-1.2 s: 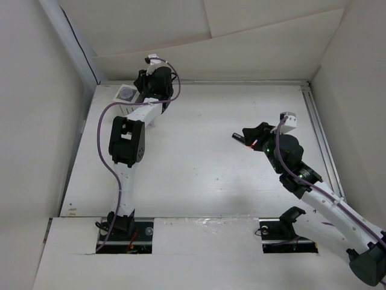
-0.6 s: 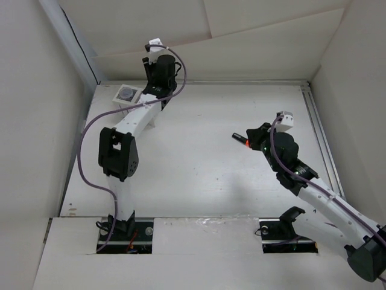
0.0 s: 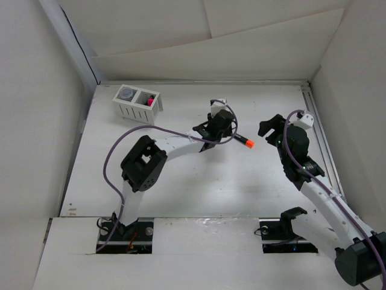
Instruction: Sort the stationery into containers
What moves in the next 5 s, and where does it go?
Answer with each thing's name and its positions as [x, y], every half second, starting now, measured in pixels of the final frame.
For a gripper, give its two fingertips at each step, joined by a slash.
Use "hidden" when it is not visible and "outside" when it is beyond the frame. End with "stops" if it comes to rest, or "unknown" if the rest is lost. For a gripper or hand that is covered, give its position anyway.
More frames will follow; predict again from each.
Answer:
black highlighter with orange cap: [243, 140] [243, 140] [242, 140] [240, 139] [236, 140] [228, 145] [222, 147] [188, 117] hidden hidden [138, 86]
robot's left gripper: [221, 127]/[229, 127] [230, 140]/[239, 139] [236, 133]/[246, 132] [237, 132]/[243, 133] [233, 135]/[238, 135] [221, 141]/[229, 143] [224, 140]/[229, 142] [196, 107]/[201, 107] [140, 78]/[145, 76] [131, 76]/[136, 74] [129, 79]/[133, 77]
robot's right gripper: [261, 122]/[276, 129] [261, 122]/[276, 130] [259, 122]/[274, 129] [261, 121]/[275, 127] [260, 121]/[275, 126] [259, 122]/[274, 127] [259, 121]/[274, 127] [257, 122]/[272, 127] [255, 122]/[269, 127] stops

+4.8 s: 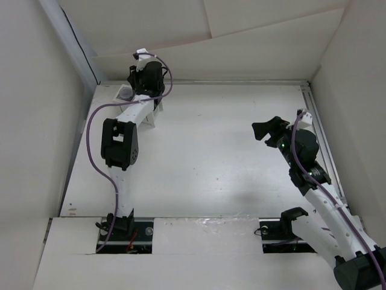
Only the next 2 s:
black highlighter with orange cap: hidden [142, 88] hidden hidden [143, 97]
robot's left gripper: [129, 79]/[133, 78] [135, 82]/[139, 81] [132, 84]/[142, 81] [129, 63]/[152, 53] [143, 93]/[165, 85]
robot's right gripper: [253, 123]/[268, 127] [253, 123]/[267, 127] [252, 123]/[266, 127] [251, 124]/[266, 128] [245, 126]/[260, 129]

